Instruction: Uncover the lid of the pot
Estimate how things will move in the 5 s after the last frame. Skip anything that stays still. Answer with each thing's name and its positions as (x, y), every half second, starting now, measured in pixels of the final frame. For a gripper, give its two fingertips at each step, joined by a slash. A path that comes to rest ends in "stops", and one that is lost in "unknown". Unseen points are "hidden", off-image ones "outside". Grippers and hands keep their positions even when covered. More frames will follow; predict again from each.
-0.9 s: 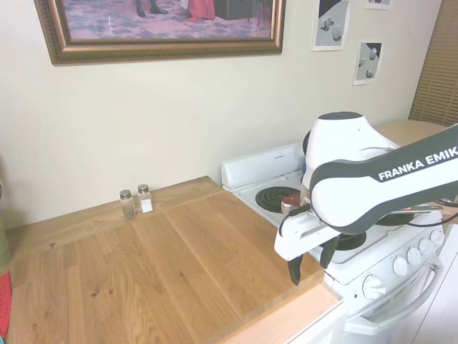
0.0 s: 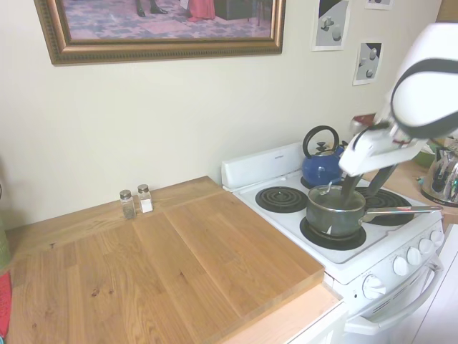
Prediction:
glass pot lid: (336, 197) (336, 197) (336, 197) (336, 197) (336, 196) (336, 192) (318, 175) (246, 198) (196, 239) (197, 256) (194, 258)
robot gripper: (343, 204)/(369, 196) (338, 190)/(354, 172) (335, 185)/(345, 171) (339, 189)/(344, 178) (339, 188)/(341, 184) (339, 184)/(341, 181) (315, 162)/(318, 161) (243, 185)/(247, 182) (195, 226)/(199, 224) (197, 246)/(201, 242) (197, 249)/(201, 245)

